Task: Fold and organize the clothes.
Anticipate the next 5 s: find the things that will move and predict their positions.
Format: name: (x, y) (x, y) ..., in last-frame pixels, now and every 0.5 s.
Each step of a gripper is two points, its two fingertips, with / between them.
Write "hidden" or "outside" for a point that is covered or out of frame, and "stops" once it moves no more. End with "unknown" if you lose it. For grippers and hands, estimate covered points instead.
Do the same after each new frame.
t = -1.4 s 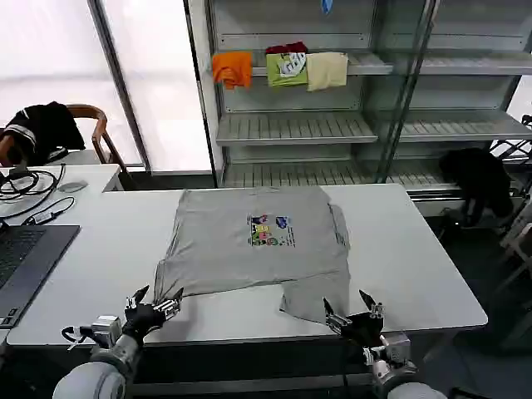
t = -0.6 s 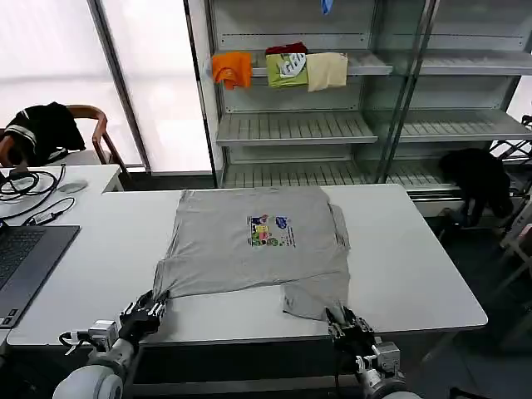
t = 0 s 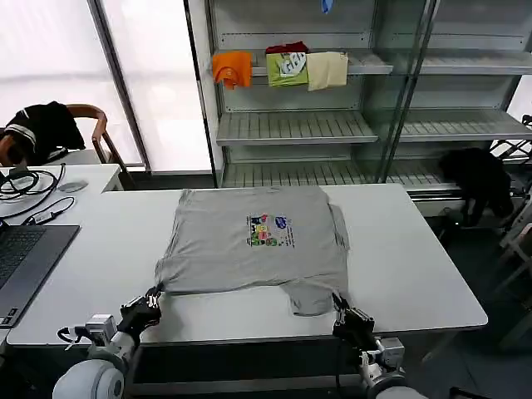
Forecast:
gray printed shirt: (258, 242) (258, 234) (257, 227) (256, 221) (256, 221) (256, 221) (256, 221) (256, 221) (256, 221) (255, 223) (256, 234)
robot's left gripper: (163, 277)/(163, 277) (165, 242)/(165, 242) (166, 225)/(166, 225) (168, 227)/(169, 227) (168, 227)/(169, 227) (155, 228)/(181, 226) (152, 229)/(178, 227) (152, 238)/(177, 238) (167, 247)/(167, 247) (166, 252)/(166, 252) (161, 263)/(161, 263)
robot's right gripper: (335, 271)/(335, 271) (327, 229)/(327, 229) (318, 212)/(318, 212) (313, 203)/(313, 203) (311, 193)/(311, 193) (305, 184)/(331, 182) (316, 203)/(341, 201) (325, 233)/(341, 231) (335, 238)/(335, 238) (335, 241)/(335, 241) (342, 259)/(342, 259)

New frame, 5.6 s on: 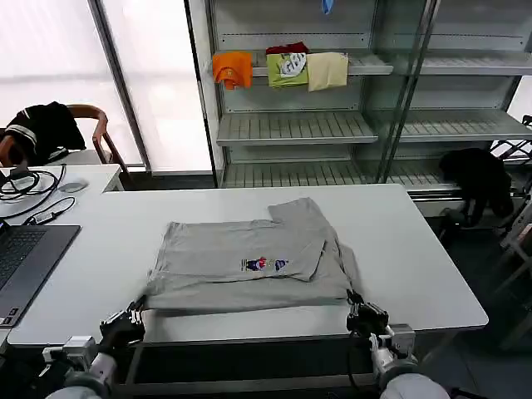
gray printed shirt: (254, 263) (252, 277) (251, 279) (251, 279) (251, 279) (250, 279) (247, 278) (247, 278) (247, 277) (245, 273) (243, 281)
robot's left gripper: (144, 298)/(144, 298) (112, 318)/(147, 313) (97, 281)/(133, 277) (142, 228)/(171, 228) (153, 225)/(178, 225) (163, 231)/(170, 231) (167, 235)/(167, 235) (168, 235)/(169, 235) (168, 233)/(168, 233) (157, 224)/(157, 224) (157, 236)/(157, 236)
robot's right gripper: (349, 293)/(349, 293) (340, 306)/(372, 303) (332, 257)/(365, 253) (299, 201)/(326, 198) (288, 197)/(311, 195) (292, 201)/(315, 199) (304, 209)/(304, 209) (300, 206)/(300, 206) (303, 198)/(303, 198) (312, 197)/(312, 197) (324, 220)/(324, 220)

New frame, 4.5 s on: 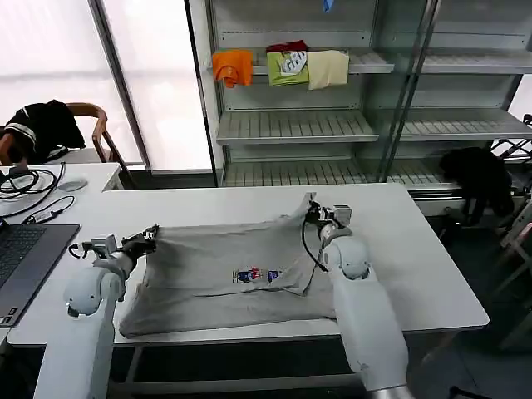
gray printed shirt: (245, 273) (243, 281) (241, 289) (241, 294) (242, 295) (242, 296) (242, 296) (240, 294) (183, 283) (144, 273) (175, 280)
robot's left gripper: (157, 224)/(157, 224) (157, 236)/(157, 236) (150, 258)/(150, 258) (148, 268)/(148, 268) (134, 275)/(161, 275) (129, 280)/(158, 281) (147, 292)/(147, 292) (148, 291)/(148, 291) (103, 264)/(103, 264) (58, 227)/(59, 227) (146, 234)/(146, 234)
robot's right gripper: (312, 197)/(312, 197) (324, 220)/(324, 220) (324, 245)/(324, 245) (329, 257)/(329, 257) (322, 268)/(351, 262) (350, 245)/(381, 242) (362, 217)/(396, 218) (366, 209)/(400, 211) (355, 214)/(386, 213) (337, 224)/(366, 222) (339, 238)/(367, 236)

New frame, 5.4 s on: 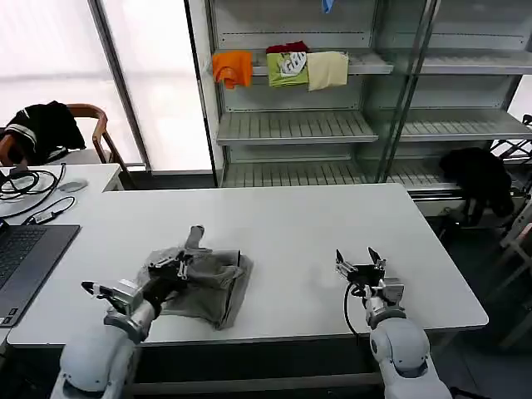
gray printed shirt: (191, 283) (192, 286) (192, 286) (192, 286) (193, 286) (195, 286) (168, 279) (118, 264) (115, 263) (174, 270) (208, 266)
robot's left gripper: (195, 248)/(195, 248) (209, 250)/(238, 261) (177, 235)/(207, 241) (135, 260)/(163, 260) (141, 275)/(152, 274) (153, 279)/(154, 278) (124, 258)/(124, 258) (47, 205)/(48, 205) (136, 246)/(137, 246) (226, 252)/(233, 255) (251, 232)/(280, 239)
robot's right gripper: (338, 245)/(366, 243) (335, 246)/(362, 244) (320, 239)/(347, 236) (321, 240)/(348, 236) (321, 239)/(348, 235) (321, 237)/(349, 233) (323, 235)/(351, 231) (322, 236)/(350, 232) (334, 246)/(361, 243) (334, 245)/(362, 242) (307, 240)/(334, 236)

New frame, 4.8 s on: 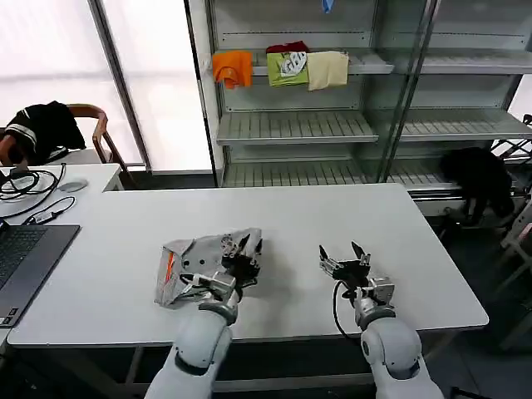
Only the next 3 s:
gray printed shirt: (206, 266) (211, 267) (216, 268) (220, 269) (229, 271) (240, 273) (242, 273)
robot's left gripper: (242, 234)/(270, 243) (246, 225)/(276, 231) (202, 227)/(233, 229) (176, 232)/(208, 233) (167, 238)/(199, 238) (158, 242)/(190, 243) (149, 250)/(179, 249)
robot's right gripper: (320, 241)/(348, 237) (278, 241)/(303, 239) (258, 264)/(258, 264) (257, 268)/(257, 268) (272, 266)/(296, 268) (306, 256)/(334, 251) (349, 241)/(379, 235)

